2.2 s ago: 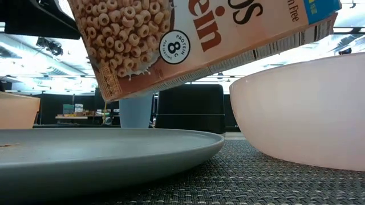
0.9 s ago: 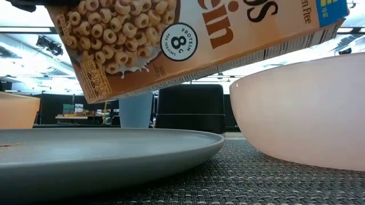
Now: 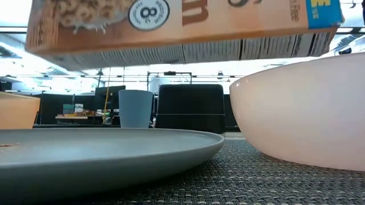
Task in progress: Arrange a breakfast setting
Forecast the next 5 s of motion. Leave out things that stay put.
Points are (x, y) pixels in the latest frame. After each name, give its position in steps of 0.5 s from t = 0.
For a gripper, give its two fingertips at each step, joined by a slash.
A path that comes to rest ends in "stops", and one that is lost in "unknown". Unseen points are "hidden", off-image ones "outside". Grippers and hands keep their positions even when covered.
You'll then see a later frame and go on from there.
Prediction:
Cheerios Protein cereal box: (185, 24) (191, 31) (195, 31) (199, 30) (199, 31) (194, 31) (198, 26) (200, 24) (198, 25) (197, 26) (195, 27)
translucent pink bowl: (308, 112) (294, 90) (296, 96) (298, 103) (297, 104) (295, 103) (298, 110) stops

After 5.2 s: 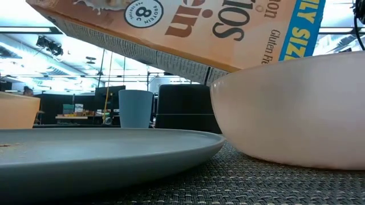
Cheerios Protein cereal box: (194, 27) (205, 24) (204, 25) (205, 24) (204, 25) (204, 25) (208, 23) (201, 23) (205, 22) (192, 30) (189, 29)
translucent pink bowl: (299, 112) (299, 112) (299, 112) (299, 112) (299, 111) (299, 111) (299, 111) (299, 111) (299, 111) (296, 102) (299, 106)
robot's right gripper: outside outside outside outside outside outside outside outside outside/(311, 3) outside outside

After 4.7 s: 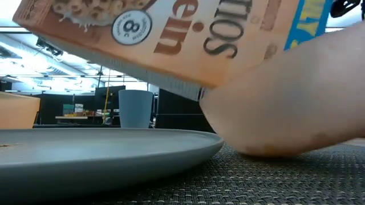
Cheerios Protein cereal box: (185, 35) (191, 25) (190, 22) (184, 23) (179, 29) (178, 29) (155, 26) (143, 14) (151, 9) (162, 10) (172, 12)
translucent pink bowl: (294, 97) (302, 112) stops
robot's left gripper: outside outside outside outside outside (95, 9)/outside (97, 7)/outside outside outside outside outside

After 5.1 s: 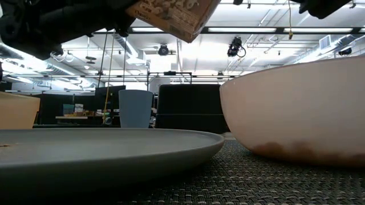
Cheerios Protein cereal box: (175, 13) (179, 17) (186, 28) (191, 33) (181, 34) (156, 33) (130, 35) (104, 43) (93, 54) (82, 67) (73, 77)
robot's left gripper: outside (149, 9)/outside (143, 11)/outside (159, 5)/outside (159, 5)/(159, 1) outside (108, 15)/(108, 15) (88, 34)/(88, 34) (86, 44)/(86, 44) (76, 66)/(76, 66) (68, 72)/(68, 72)

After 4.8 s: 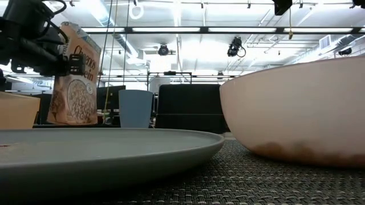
Cheerios Protein cereal box: (75, 75) (71, 80) stops
robot's left gripper: (70, 71)/(70, 71) (66, 75)/(67, 75) (61, 69)/(76, 69) (64, 25)/(82, 23) outside outside (120, 10)/outside (132, 27)/(132, 19) (131, 30)/(132, 23) (129, 35)/(130, 30) (128, 37)/(129, 31)
robot's right gripper: outside outside outside outside outside (240, 2)/(238, 12) (210, 37)/(212, 43) (202, 60)/(204, 63) (195, 75)/(195, 74) (193, 79)/(193, 78) (196, 82)/(196, 81)

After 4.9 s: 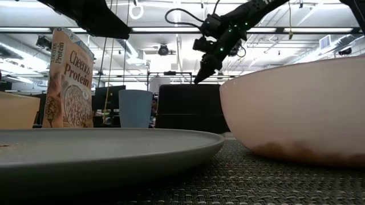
sliced bagel half: hidden hidden hidden hidden hidden hidden (196, 82) (192, 49) (179, 43) (154, 66) (131, 87)
robot's left gripper: (128, 37)/(129, 31) (128, 37)/(129, 31) (128, 37)/(129, 31) (128, 38)/(129, 32) (127, 38)/(128, 33) (127, 38)/(128, 33) (127, 38)/(128, 33) (127, 38)/(128, 33) (128, 37)/(128, 33) (126, 31)/(126, 25) outside
robot's right gripper: (196, 81)/(196, 81) (197, 81)/(197, 81) (197, 81)/(197, 81) (196, 80)/(197, 81) (195, 83)/(196, 84) (194, 84)/(195, 85) (195, 79)/(195, 79) (194, 38)/(194, 39) (185, 17)/(182, 21) (161, 38)/(157, 44) (138, 55)/(135, 64)

